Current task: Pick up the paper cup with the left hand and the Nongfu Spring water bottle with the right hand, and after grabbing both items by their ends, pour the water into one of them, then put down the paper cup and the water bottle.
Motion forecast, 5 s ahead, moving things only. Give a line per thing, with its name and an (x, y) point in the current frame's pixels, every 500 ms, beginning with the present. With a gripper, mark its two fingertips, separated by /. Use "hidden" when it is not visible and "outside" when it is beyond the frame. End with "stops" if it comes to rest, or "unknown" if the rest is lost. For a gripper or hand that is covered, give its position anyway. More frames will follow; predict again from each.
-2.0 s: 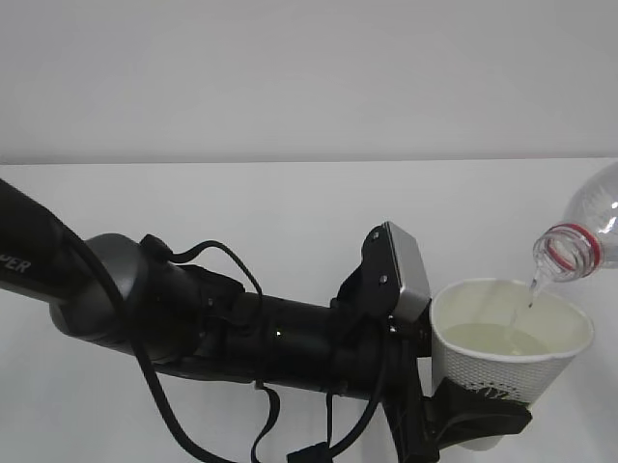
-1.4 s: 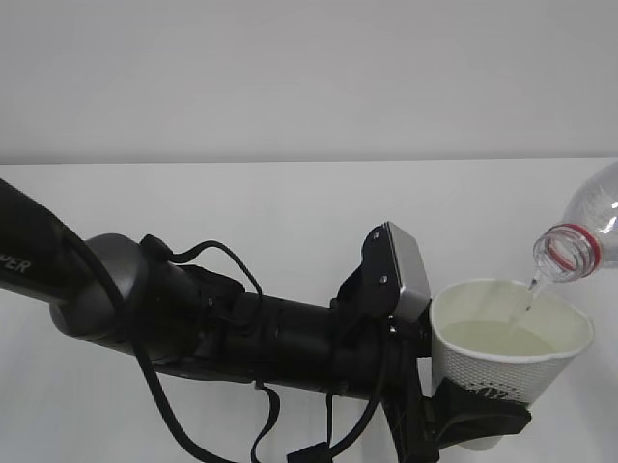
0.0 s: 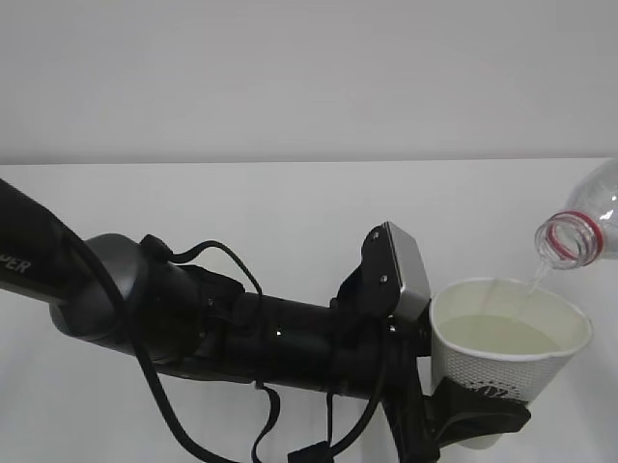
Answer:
white paper cup: (501, 356) (499, 346) (497, 341) (497, 341) (497, 339) (493, 331) stops
clear water bottle with red label: (590, 216) (593, 196) (605, 145) hidden hidden hidden hidden (616, 261) (610, 267) (605, 238) (597, 222)
robot's left gripper: (497, 353)/(523, 410) (493, 340)/(521, 393) (493, 339)/(521, 392) (493, 339)/(521, 392) (492, 337)/(521, 390) (489, 328)/(520, 377) stops
robot's right gripper: outside outside outside outside outside outside outside outside outside (587, 226)/outside (566, 232)/(609, 229)

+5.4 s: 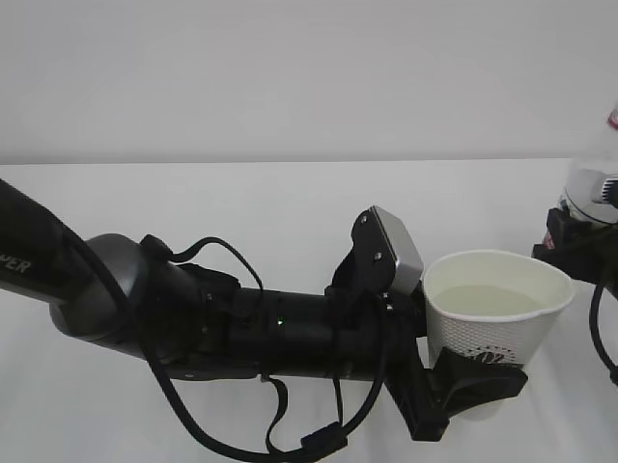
white paper cup: (492, 328) (492, 328) (492, 328) (492, 328) (492, 328) (492, 328) (490, 322) (489, 320) (489, 320) (483, 308) (476, 296)
clear water bottle with red label: (591, 216) (575, 201) (570, 209) (564, 208) (563, 210) (560, 212) stops
robot's left gripper: (488, 326)/(519, 375) (488, 326)/(519, 375) (488, 326)/(519, 375) (488, 326)/(519, 375) (488, 326)/(519, 375) (488, 326)/(519, 375) (485, 318)/(518, 364) (485, 318)/(518, 364) (485, 318)/(518, 364) (481, 308)/(515, 351) (475, 297)/(512, 335)
robot's right gripper: (553, 222)/(595, 219) (535, 219)/(574, 216) (530, 232)/(569, 228) (521, 232)/(559, 231) (520, 236)/(558, 235) (513, 237)/(564, 236) (502, 239)/(561, 232) (507, 237)/(567, 229) (528, 239)/(592, 232) (557, 232)/outside (594, 209)/outside

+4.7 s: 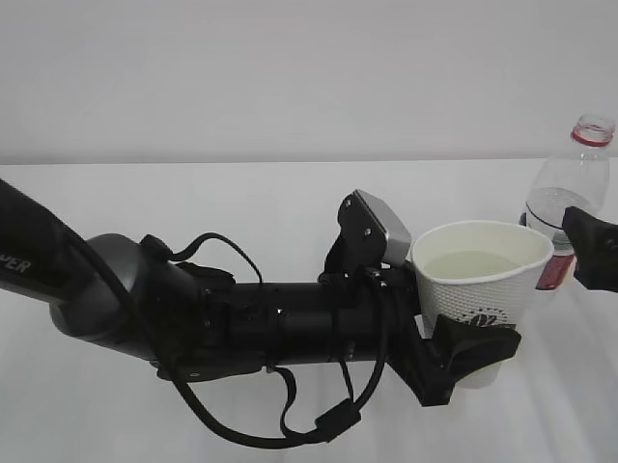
white paper cup: (478, 298) (464, 287) (421, 267) (366, 248) (311, 230) (248, 227) (212, 212) (179, 214) (154, 208) (157, 225) (152, 229)
robot's left gripper: (475, 297)/(512, 335) (470, 292)/(506, 330) (416, 252)/(447, 280) (380, 225)/(409, 246) (319, 226)/(345, 244) (248, 228)/(276, 242) (214, 218)/(245, 229) (172, 221)/(207, 225) (148, 222)/(185, 222) (150, 233)/(186, 234) (146, 240)/(183, 241)
robot's right gripper: (569, 222)/outside outside outside outside outside outside stops

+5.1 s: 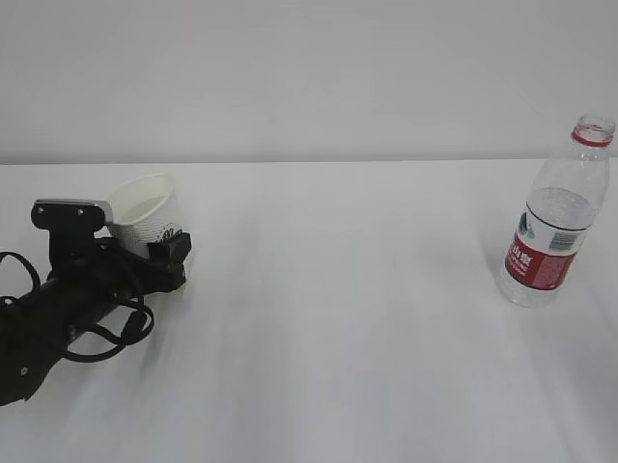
robot's left gripper: (145, 240)/(184, 241) (144, 243)/(188, 246) (143, 244)/(193, 246) (134, 272)/(185, 273) (113, 282)/(165, 284) (111, 252)/(161, 256) (82, 175)/(133, 178) (3, 81)/(52, 75) outside/(15, 42) outside outside

